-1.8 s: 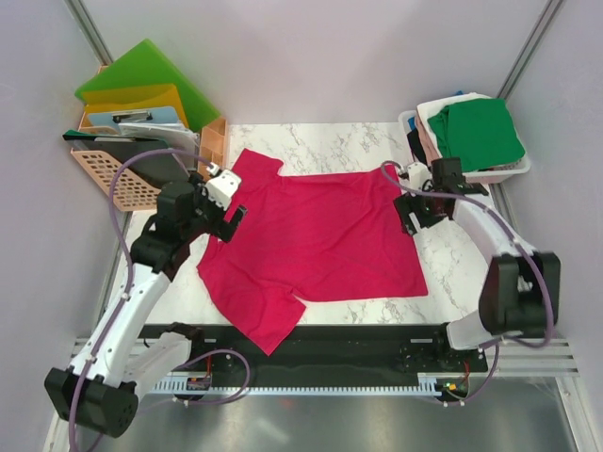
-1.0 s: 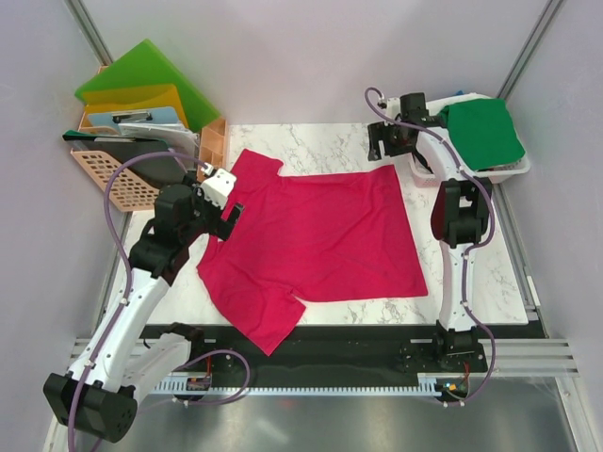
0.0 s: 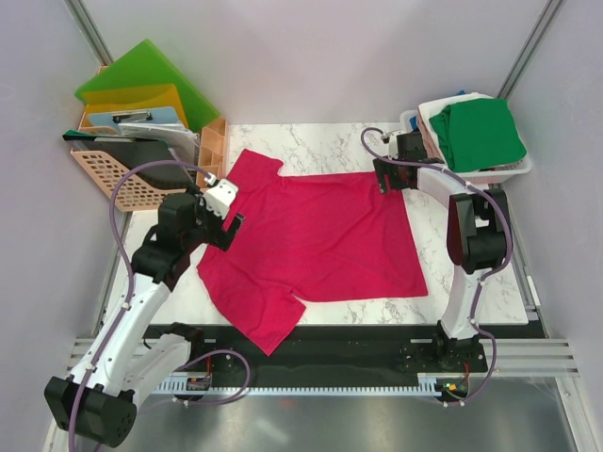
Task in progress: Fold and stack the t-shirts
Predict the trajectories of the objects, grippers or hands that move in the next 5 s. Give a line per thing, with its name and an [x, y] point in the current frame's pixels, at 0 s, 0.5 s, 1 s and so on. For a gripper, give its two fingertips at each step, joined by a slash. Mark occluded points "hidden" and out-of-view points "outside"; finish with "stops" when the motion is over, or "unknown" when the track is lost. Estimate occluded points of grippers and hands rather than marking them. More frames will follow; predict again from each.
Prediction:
red t-shirt: [307, 241] [307, 241] [307, 242] [307, 243] [307, 243] [312, 244] [326, 245] stops
robot's left gripper: [206, 206]/[234, 225] [202, 208]/[232, 227] [211, 219]/[237, 238] [218, 221]/[243, 241] [220, 224]/[245, 244] [218, 227]/[242, 248] [217, 228]/[241, 249] [218, 229]/[242, 250] [225, 204]/[250, 226] [248, 165]/[272, 184] [239, 155]/[263, 165]
robot's right gripper: [384, 188]/[407, 182] [380, 188]/[400, 185] [397, 199]/[421, 195] [413, 207]/[413, 207] [391, 203]/[391, 203] [395, 208]/[395, 208] [422, 209]/[422, 209] [421, 214]/[435, 211] [435, 216]/[466, 206] [427, 224]/[456, 214] [419, 216]/[447, 207]

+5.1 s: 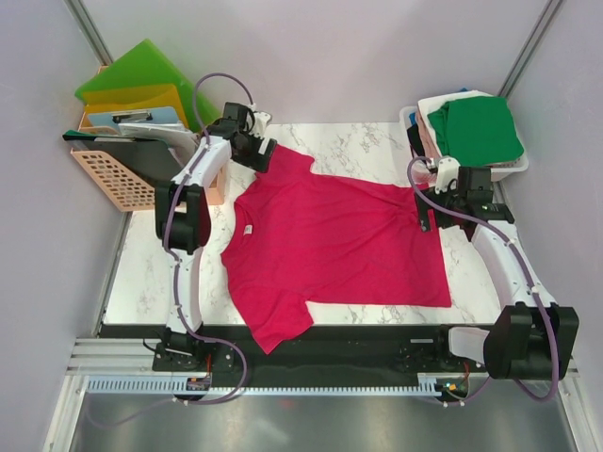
robot's left gripper: [245, 161]/[268, 171] [258, 156]/[279, 166] [260, 170]/[280, 178] [269, 175]/[269, 175] [264, 205]/[270, 207] [250, 212]/[264, 219] [260, 165]/[275, 171] [261, 186]/[275, 190] [269, 187]/[269, 187] [283, 184]/[283, 184] [269, 202]/[269, 202]
robot's right gripper: [419, 220]/[446, 211] [417, 229]/[444, 221] [416, 231]/[443, 222] [415, 231]/[443, 222] [415, 233]/[442, 223] [413, 235]/[440, 225] stops

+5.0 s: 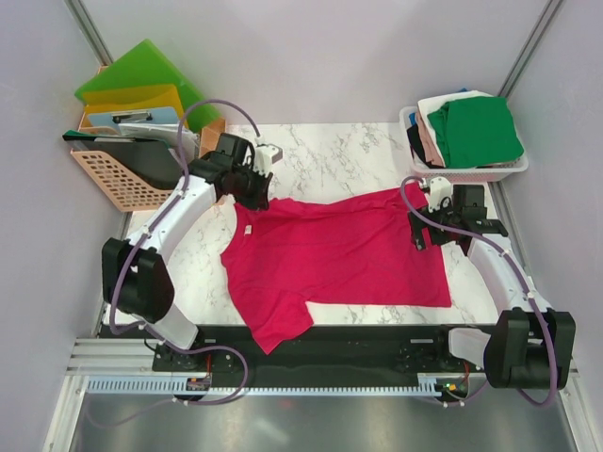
robot's left gripper: [268, 207]/[268, 207] [263, 227]/[263, 227] [261, 233]/[261, 233] [252, 233]/[252, 233] [247, 236]/[247, 236] [245, 238]/[245, 238] stops
robot's right gripper: [412, 239]/[438, 228] [411, 224]/[437, 215] [399, 195]/[422, 188] [387, 200]/[409, 194] [382, 198]/[404, 191] [376, 185]/[397, 178] [376, 179]/[397, 173] [368, 188]/[388, 181] [376, 177]/[398, 170] [371, 174]/[390, 170] [384, 171]/[384, 171]

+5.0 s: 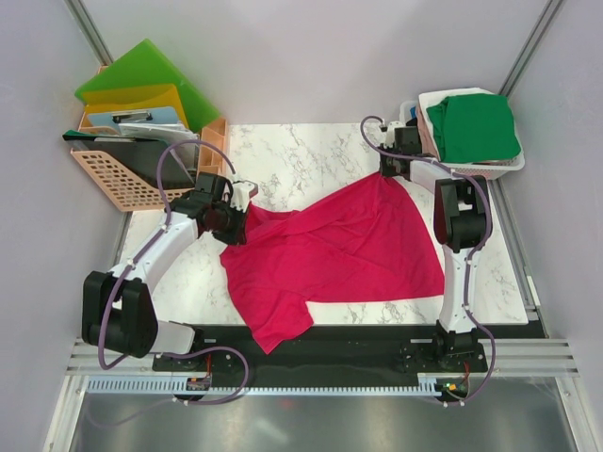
red t-shirt: [332, 256] [334, 258] [332, 263] [330, 262] [329, 259] [326, 248] [324, 238] [326, 246] [329, 255] stops
robot's left gripper: [245, 241]/[245, 241] [246, 236]/[246, 236] [244, 232]/[244, 232] [238, 210]/[238, 210] [239, 200]/[239, 200] [245, 157]/[245, 157] [246, 139]/[246, 139] [247, 177]/[247, 177] [247, 211]/[247, 211] [253, 229]/[253, 229] [256, 242]/[256, 242]
robot's right gripper: [384, 171]/[384, 171] [406, 176]/[406, 176] [413, 188]/[413, 188] [417, 197]/[417, 197] [420, 197]/[420, 197] [417, 183]/[417, 183] [412, 169]/[412, 169] [417, 173]/[417, 173] [414, 176]/[414, 176] [412, 205]/[412, 205] [412, 214]/[412, 214]

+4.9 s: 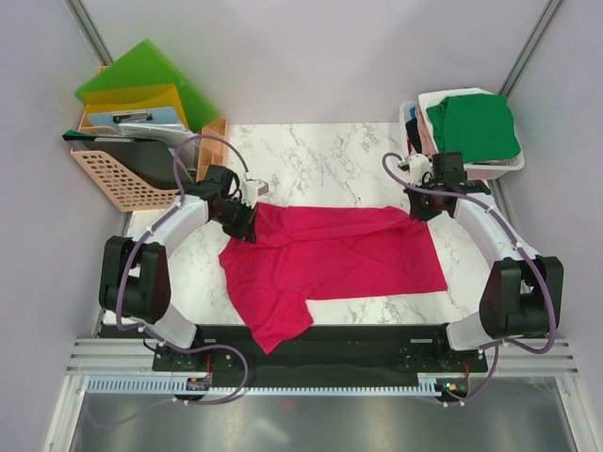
red t-shirt: [327, 258] [327, 256] [328, 239] [327, 234] [326, 236] [325, 235] [322, 233] [319, 230] [318, 230] [318, 235] [318, 240]
robot's left gripper: [256, 241]/[256, 241] [255, 245]/[255, 245] [255, 191]/[255, 191] [255, 161]/[255, 161] [256, 166]/[256, 166] [255, 139]/[255, 139] [251, 134]/[251, 134] [254, 128]/[254, 128] [251, 155]/[251, 155] [251, 167]/[251, 167] [251, 211]/[251, 211]
robot's right gripper: [412, 215]/[412, 215] [409, 193]/[409, 193] [404, 153]/[404, 153] [399, 144]/[399, 144] [396, 151]/[396, 151] [396, 164]/[396, 164] [399, 166]/[399, 166] [400, 170]/[400, 170] [400, 174]/[400, 174] [400, 180]/[400, 180] [403, 181]/[403, 181]

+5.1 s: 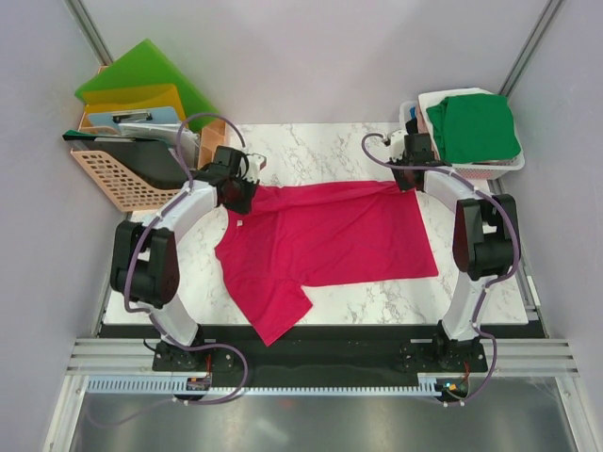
robot's left gripper: [250, 211]/[250, 211] [250, 219]/[250, 219] [238, 218]/[263, 228] stops
robot's right gripper: [403, 182]/[403, 182] [402, 187]/[402, 187] [402, 191]/[402, 191] [404, 193]/[404, 193] [393, 217]/[411, 207] [394, 225]/[408, 218] [397, 213]/[397, 213] [397, 215]/[409, 209] [387, 222]/[401, 214] [365, 207]/[376, 199] [371, 204]/[371, 204]

